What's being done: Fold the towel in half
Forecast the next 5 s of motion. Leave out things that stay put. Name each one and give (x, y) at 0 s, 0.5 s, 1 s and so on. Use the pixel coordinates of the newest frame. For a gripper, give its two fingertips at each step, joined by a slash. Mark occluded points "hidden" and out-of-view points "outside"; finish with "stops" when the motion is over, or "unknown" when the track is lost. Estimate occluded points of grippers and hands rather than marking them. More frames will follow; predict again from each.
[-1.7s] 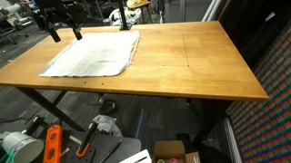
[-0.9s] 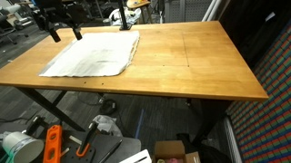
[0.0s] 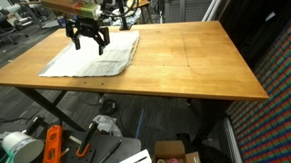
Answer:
white towel: (95, 54) (95, 54) (95, 54) (95, 54) (95, 54) (94, 54) (94, 53) (92, 53) (89, 53) (85, 51) (83, 51)
gripper: (101, 55)/(80, 50) (120, 63)/(101, 56) (129, 65)/(111, 59) (131, 68)/(114, 62) (126, 72)/(111, 66) (114, 69)/(111, 67) (115, 65)/(114, 64) (115, 66)/(115, 65) (106, 61)/(105, 61) (93, 49)/(92, 49) (86, 50)/(85, 50)

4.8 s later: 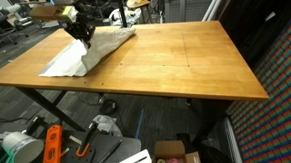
gripper: (89, 47)/(89, 47) (79, 56)/(79, 56) (66, 57)/(66, 57) (62, 60)/(58, 60) (49, 73)/(33, 76) (65, 58)/(47, 61) (75, 56)/(60, 59) (73, 62)/(59, 65) (71, 66)/(56, 69) (65, 67)/(48, 69) (61, 68)/(54, 69)

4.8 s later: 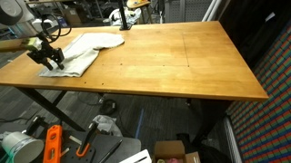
gripper: (63, 68)/(52, 69) (59, 67)/(58, 67) (59, 64)/(58, 64) (61, 66)/(60, 66) (61, 67)/(60, 67) (66, 65)/(62, 65) (72, 65)/(70, 65) (71, 66)/(68, 66) (62, 63)/(60, 63) (48, 67)/(46, 67) (50, 63)/(40, 64)

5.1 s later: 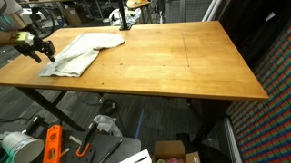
gripper: (53, 61)/(41, 62) (66, 61)/(50, 62) (66, 64)/(60, 64) (64, 64)/(64, 64) (57, 64)/(56, 64) (50, 63)/(49, 63) (49, 59)/(49, 59) (61, 70)/(60, 70) (65, 73)/(64, 73) stops

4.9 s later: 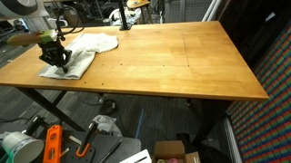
white towel: (79, 55) (78, 55) (75, 56) stops
gripper: (67, 72)/(66, 72) (58, 68)/(57, 68) (45, 61)/(44, 62) (36, 61)/(35, 61) (36, 59)/(35, 59) (43, 63)/(41, 64) (41, 57)/(28, 59) (56, 28)/(35, 26) (91, 32)/(75, 28) (111, 40)/(96, 36) (116, 46)/(101, 42)

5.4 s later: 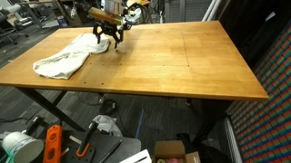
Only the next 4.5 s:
gripper: (116, 48)/(100, 44) (112, 50)/(96, 45) (110, 52)/(95, 46) (108, 53)/(93, 47) (105, 54)/(93, 50) (98, 52)/(96, 52) (98, 50)/(95, 49) (91, 39)/(88, 38) (87, 37)/(81, 35) (104, 42)/(89, 39)

